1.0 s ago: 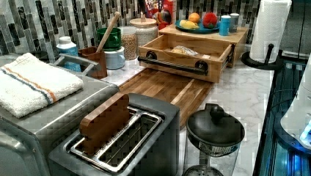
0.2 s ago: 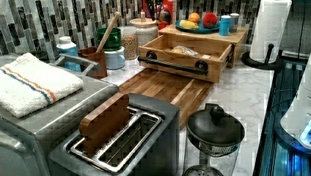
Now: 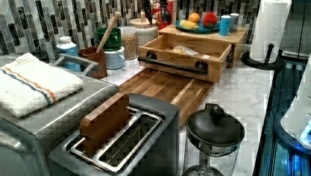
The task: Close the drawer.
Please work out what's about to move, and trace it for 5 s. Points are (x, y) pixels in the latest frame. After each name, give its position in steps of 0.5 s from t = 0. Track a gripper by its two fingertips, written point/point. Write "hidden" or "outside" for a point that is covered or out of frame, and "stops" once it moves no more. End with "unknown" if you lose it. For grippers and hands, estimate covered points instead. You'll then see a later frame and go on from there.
wooden drawer with black handle: (187, 55) (187, 55) (187, 55) (187, 55) (187, 55) (187, 55) (187, 55) (191, 52) (195, 48) (200, 43) (201, 42)
black robot gripper: (151, 24)/(163, 20) (144, 27)/(163, 23) (148, 42)/(163, 38) (153, 60)/(157, 57) (162, 73)/(163, 71) (172, 79)/(173, 77) (178, 77)/(179, 75) (181, 72)/(181, 70) (183, 68)/(184, 66) (190, 60)/(191, 58) (192, 59)/(193, 57)

